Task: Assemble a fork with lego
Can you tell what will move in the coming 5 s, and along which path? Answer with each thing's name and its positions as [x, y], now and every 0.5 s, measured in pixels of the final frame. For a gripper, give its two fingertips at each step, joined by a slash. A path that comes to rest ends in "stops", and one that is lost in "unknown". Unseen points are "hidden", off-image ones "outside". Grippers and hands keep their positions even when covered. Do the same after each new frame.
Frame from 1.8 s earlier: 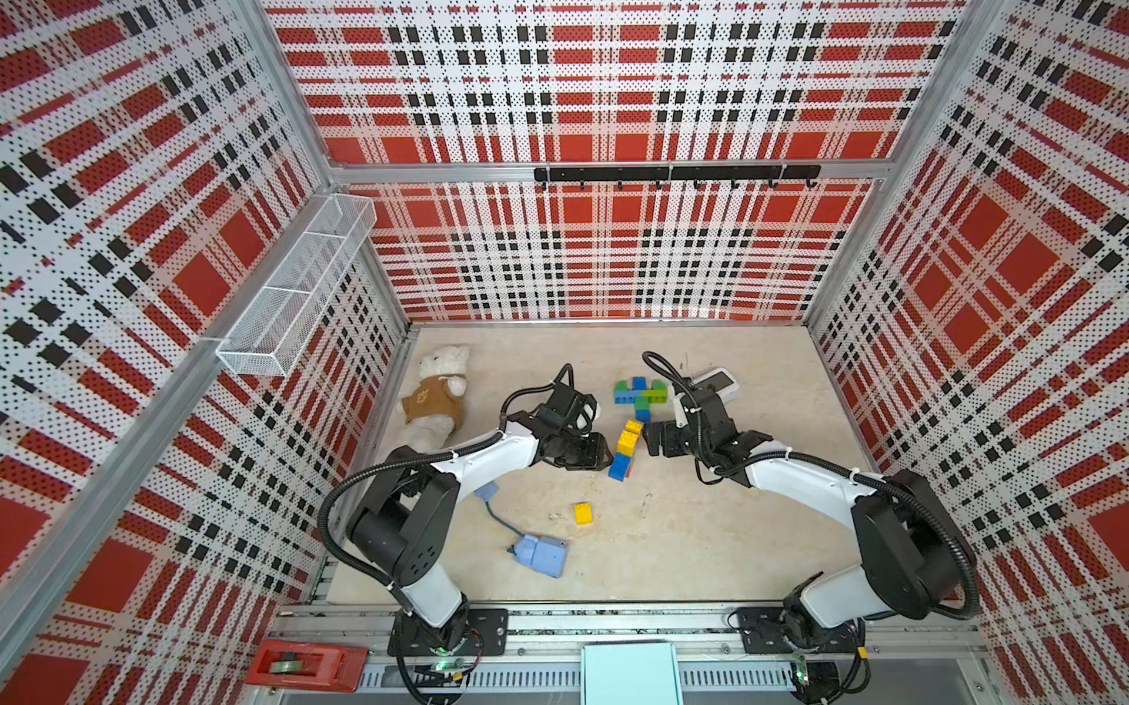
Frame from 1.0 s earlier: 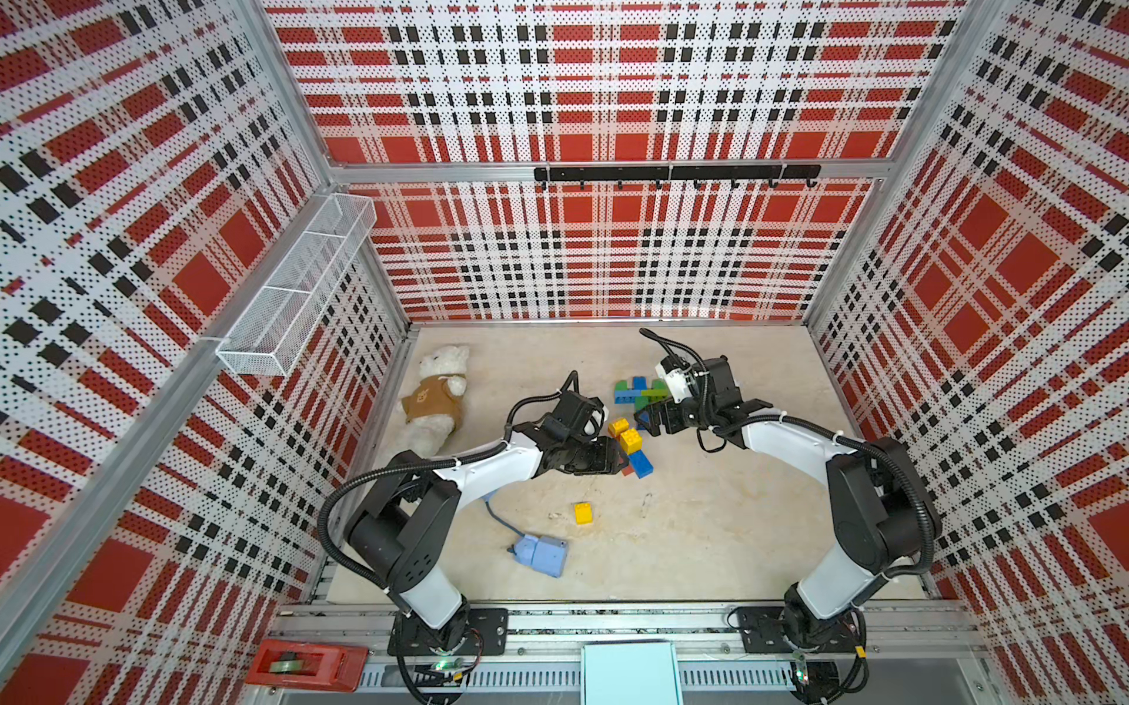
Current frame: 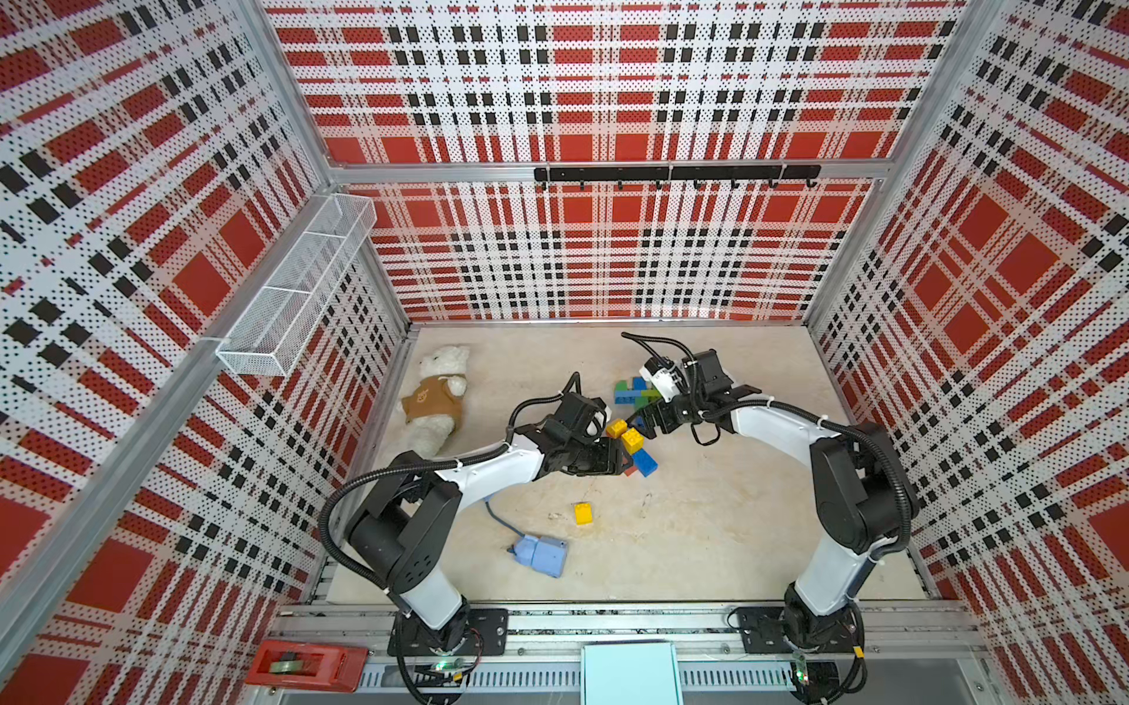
robot's left gripper: [609, 465]/[633, 463] [607, 469]/[633, 469] [584, 453]/[610, 455] [535, 456]/[556, 447] [526, 452]/[545, 441] [526, 455]/[544, 444] [526, 455]/[544, 444] [526, 455]/[544, 444] [537, 433]/[559, 426] [603, 418]/[622, 421] [620, 427]/[634, 430]
robot's right gripper: [627, 423]/[652, 407] [645, 409]/[679, 397] [647, 410]/[689, 409] [570, 481]/[607, 473] [568, 502]/[599, 498] [572, 507]/[595, 504] [575, 507]/[593, 505] [571, 507]/[585, 502] [573, 467]/[587, 459] [609, 439]/[623, 428] [645, 438]/[657, 430]

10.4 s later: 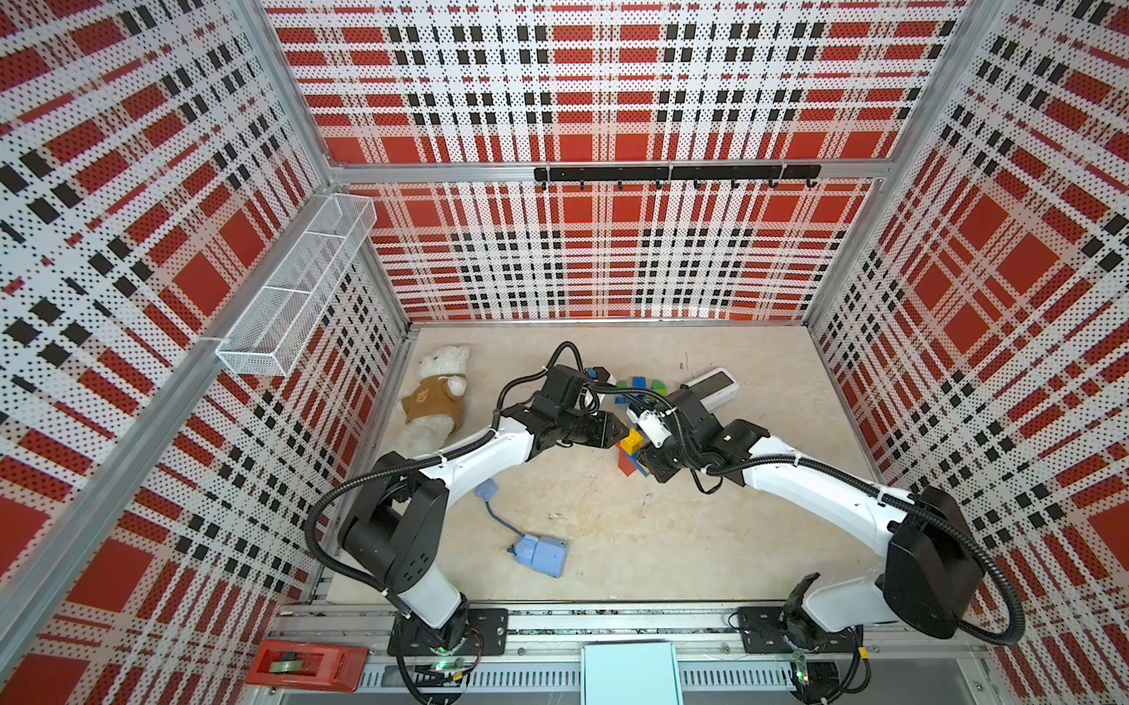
robot's right gripper: [638, 459]/[649, 450] [627, 451]/[663, 430] [651, 451]/[675, 466] [641, 447]/[652, 467] [640, 446]/[646, 461] [640, 447]/[644, 460] [638, 446]/[646, 466] [654, 422]/[686, 430] [627, 446]/[656, 429] [629, 445]/[646, 434] [629, 445]/[640, 437]

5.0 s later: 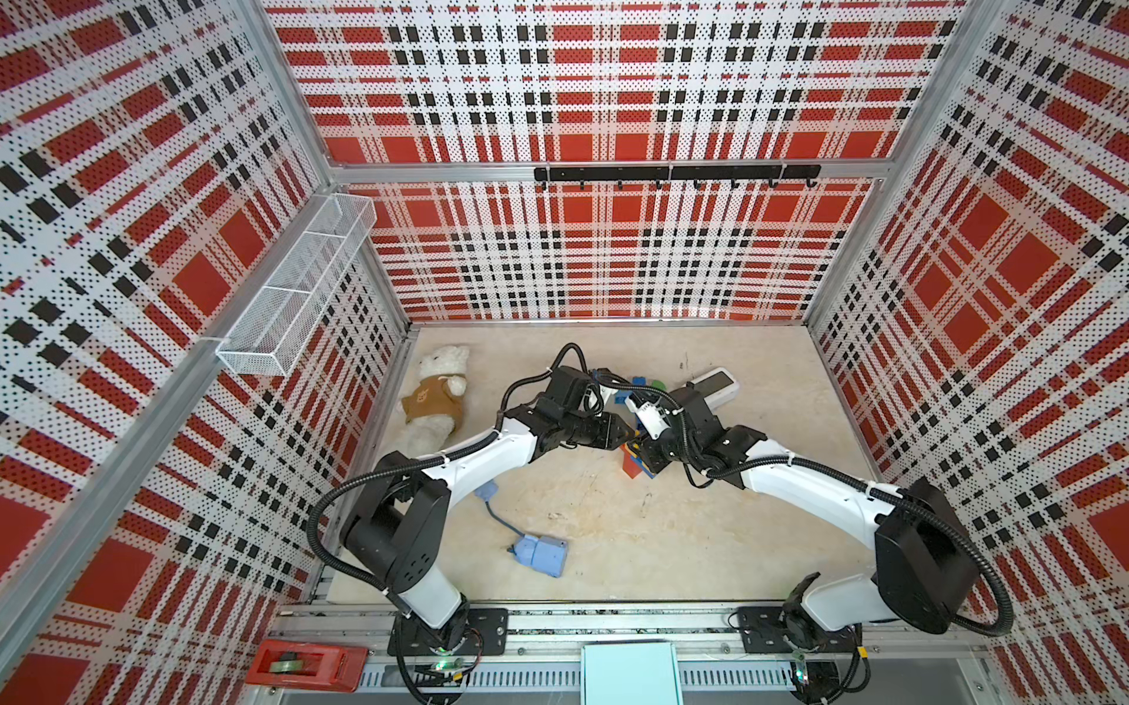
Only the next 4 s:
red, yellow and blue lego assembly: [633, 451] [633, 453] [633, 456] [619, 470] stops
robot's left gripper: [626, 434]/[635, 435] [584, 418]/[606, 418] [595, 450]/[624, 455] [591, 457]/[620, 462] [592, 473]/[621, 478] [606, 491]/[636, 497] [489, 410]/[535, 406] [444, 417]/[488, 411] [457, 408]/[501, 408]
robot's right gripper: [629, 445]/[640, 437] [631, 446]/[642, 440] [643, 440]/[649, 442] [627, 445]/[634, 450] [625, 430]/[644, 438] [660, 419]/[693, 421] [727, 419]/[774, 420] [739, 417]/[783, 419] [739, 410]/[782, 412]

